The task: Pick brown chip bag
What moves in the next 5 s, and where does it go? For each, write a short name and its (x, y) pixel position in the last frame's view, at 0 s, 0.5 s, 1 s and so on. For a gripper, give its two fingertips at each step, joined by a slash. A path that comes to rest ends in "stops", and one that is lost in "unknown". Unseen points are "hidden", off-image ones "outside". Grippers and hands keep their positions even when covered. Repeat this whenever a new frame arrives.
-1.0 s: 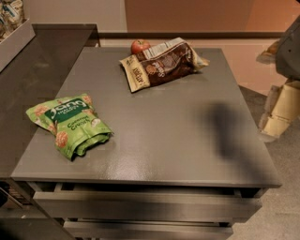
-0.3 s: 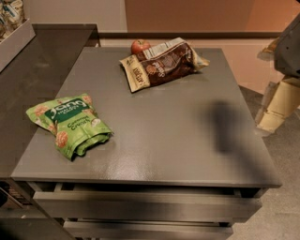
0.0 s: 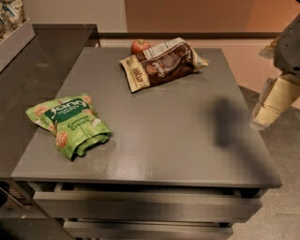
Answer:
robot gripper: (255, 126)/(262, 53) (240, 109)/(259, 50) (227, 93)/(252, 48) (214, 83)/(239, 46) (197, 77)/(220, 45) (188, 76)/(209, 45) (181, 76)/(199, 45) (183, 71)/(196, 49) (186, 65)/(194, 54) (189, 60)/(196, 49) (192, 53)/(199, 42)

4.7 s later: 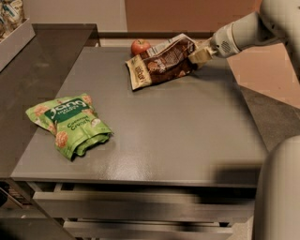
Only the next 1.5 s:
brown chip bag: (165, 62) (169, 64) (176, 63) (184, 58)
robot gripper: (190, 59)/(197, 48) (193, 50)/(199, 40) (198, 40)/(203, 30) (203, 27)/(208, 17)

